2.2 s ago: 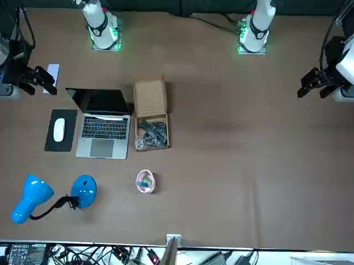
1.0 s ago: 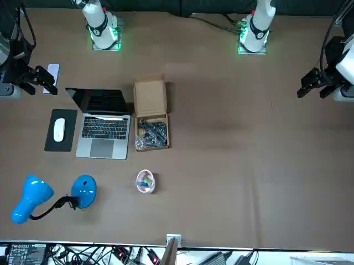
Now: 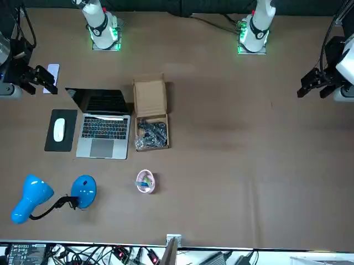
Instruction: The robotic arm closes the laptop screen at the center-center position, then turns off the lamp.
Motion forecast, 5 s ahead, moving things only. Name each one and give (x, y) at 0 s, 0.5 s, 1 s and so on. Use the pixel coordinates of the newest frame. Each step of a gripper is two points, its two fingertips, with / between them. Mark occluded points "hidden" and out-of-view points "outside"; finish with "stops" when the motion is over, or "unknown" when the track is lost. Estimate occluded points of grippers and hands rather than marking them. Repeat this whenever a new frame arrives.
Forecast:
silver laptop: (102, 123) (102, 123) (102, 123) (102, 123) (102, 123) (102, 123) (102, 123) (102, 124) (102, 128) (102, 134) (102, 136)
left gripper: (55, 94)/(57, 91) (58, 89)/(60, 86) (65, 75)/(67, 72) (73, 66)/(76, 64) (79, 65)/(82, 64) (86, 75)/(89, 74) (91, 82)/(93, 81) (95, 89)/(97, 88) (94, 99)/(96, 97) (92, 117)/(94, 115) (93, 131)/(95, 129)

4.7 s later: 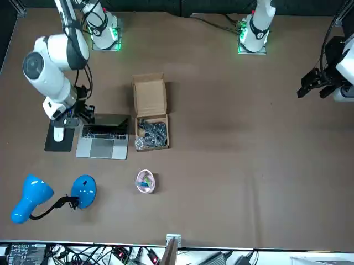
left gripper: (91, 124)/(93, 122) (93, 134)/(95, 133) (96, 143)/(98, 141) (98, 147)/(100, 145) (97, 147)/(99, 146) (93, 144)/(95, 142) (91, 144)/(93, 142) (90, 145)/(92, 143) (90, 150)/(92, 149) (89, 156)/(91, 155) (88, 163)/(90, 162)

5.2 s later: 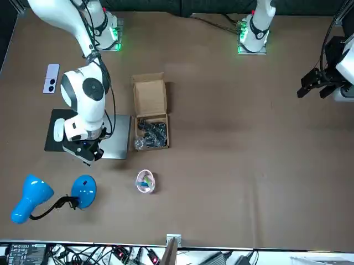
left gripper: (88, 166)/(90, 165) (90, 171)/(92, 171) (87, 178)/(89, 177) (84, 184)/(86, 184) (84, 184)/(86, 184) (84, 185)/(86, 185) (84, 185)/(86, 185) stops

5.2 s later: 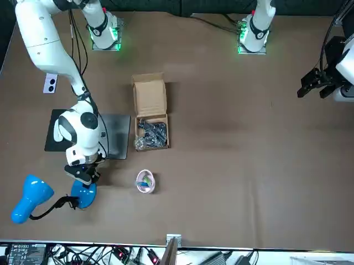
left gripper: (85, 188)/(87, 188) (84, 190)/(87, 190) (83, 193)/(86, 193) (82, 196)/(85, 196) (84, 192)/(87, 192) (86, 185)/(89, 185) (94, 172)/(97, 172) (99, 161)/(101, 160) (95, 147)/(97, 145) (84, 128)/(87, 126) (72, 115)/(74, 112)

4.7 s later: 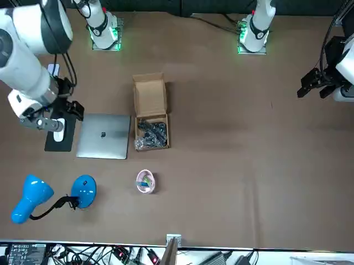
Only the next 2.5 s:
left gripper: (80, 121)/(82, 119) (68, 112)/(70, 109) (56, 102)/(58, 100) (51, 99)/(54, 96) stops

